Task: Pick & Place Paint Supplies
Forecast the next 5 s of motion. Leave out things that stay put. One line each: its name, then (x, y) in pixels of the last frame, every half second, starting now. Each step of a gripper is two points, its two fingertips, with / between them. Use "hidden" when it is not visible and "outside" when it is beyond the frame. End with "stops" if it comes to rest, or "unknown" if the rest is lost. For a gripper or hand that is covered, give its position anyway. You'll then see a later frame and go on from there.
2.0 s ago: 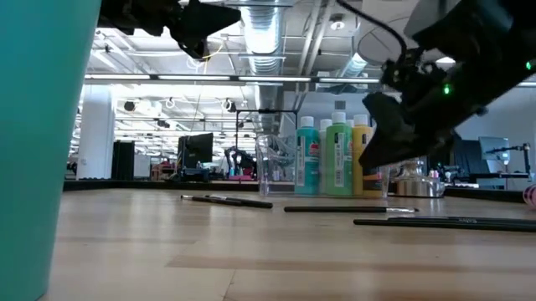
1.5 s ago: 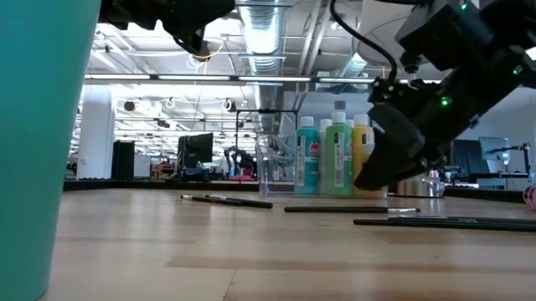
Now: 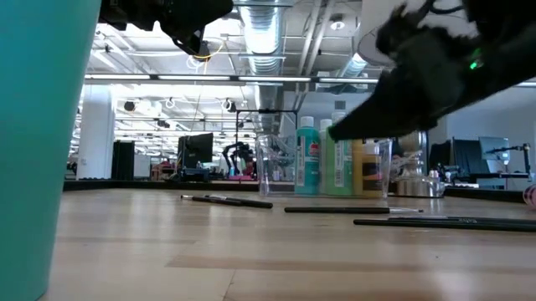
robot's left gripper: outside outside outside outside outside (230, 2)/outside (238, 16)/outside (244, 1)/outside (249, 13)/outside stops
robot's right gripper: (330, 136)/(333, 138) (380, 81)/(378, 84) (373, 124)/(372, 125) (376, 137)/(373, 142) (370, 187)/(366, 188) (382, 157)/(366, 163) (406, 122)/(387, 132) (416, 175)/(398, 174) (402, 198)/(391, 194) (409, 205)/(398, 200) (411, 205)/(400, 201)

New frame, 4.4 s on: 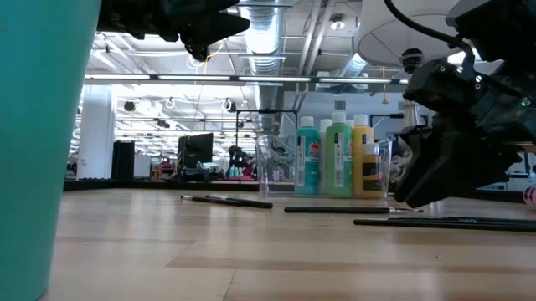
robot's left gripper: (249, 13)/outside (249, 13)/outside (249, 13)/outside (249, 11)/outside (250, 9)/outside (250, 8)/outside (249, 3)/outside (250, 1)/outside outside outside outside
robot's right gripper: (407, 203)/(396, 199) (409, 205)/(399, 201) (416, 205)/(404, 200) (402, 227)/(393, 220) (408, 230)/(400, 224) (414, 234)/(406, 229) (412, 233)/(409, 231) (409, 232)/(409, 231) (413, 230)/(412, 230) (430, 231)/(417, 225) (433, 230)/(424, 224)

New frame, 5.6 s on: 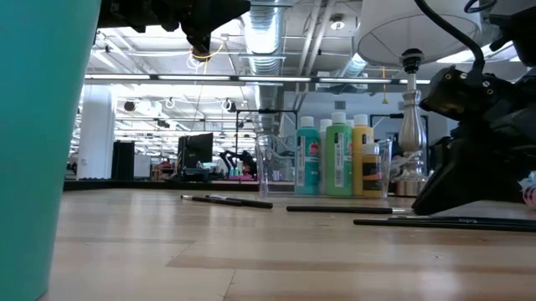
black paintbrush: (356, 210) (356, 208) (356, 188) (355, 167) (349, 104) (339, 44) (308, 20) (263, 3) (255, 0) stops
robot's left gripper: outside outside outside outside (240, 68)/(235, 55) (215, 128)/(214, 120) (198, 144)/(196, 138) (177, 158)/(175, 153) stops
robot's right gripper: (423, 229)/(421, 227) (422, 228)/(422, 228) (432, 211)/(432, 211) (416, 175)/(416, 175) (407, 102)/(407, 102) (386, 12)/(386, 12) outside outside outside outside outside

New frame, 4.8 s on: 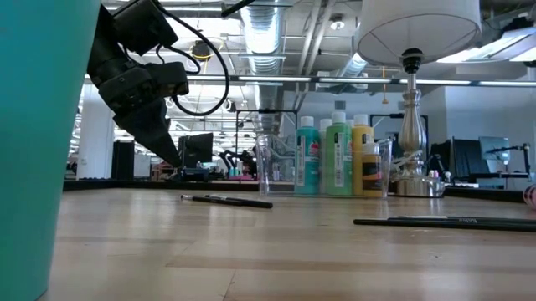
robot's left gripper: (179, 157)/(177, 153) (184, 155)/(181, 152) (212, 121)/(209, 114) (212, 121)/(209, 114) (212, 122)/(208, 115) (211, 122)/(209, 115) (211, 122)/(208, 114) (201, 132)/(198, 125) (191, 131)/(185, 121) (153, 160)/(145, 154) (152, 161)/(144, 156)

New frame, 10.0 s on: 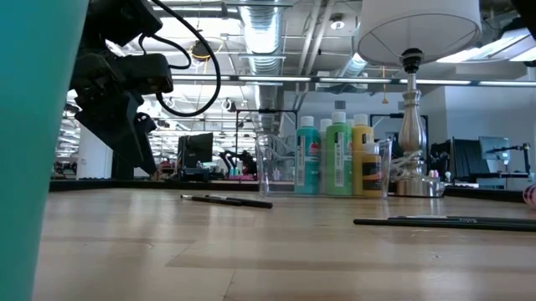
robot's left gripper: (151, 162)/(142, 157) (150, 163)/(141, 157) (150, 163)/(141, 157) (153, 161)/(145, 156) (133, 169)/(125, 162) (32, 172)/(6, 156) outside outside stops

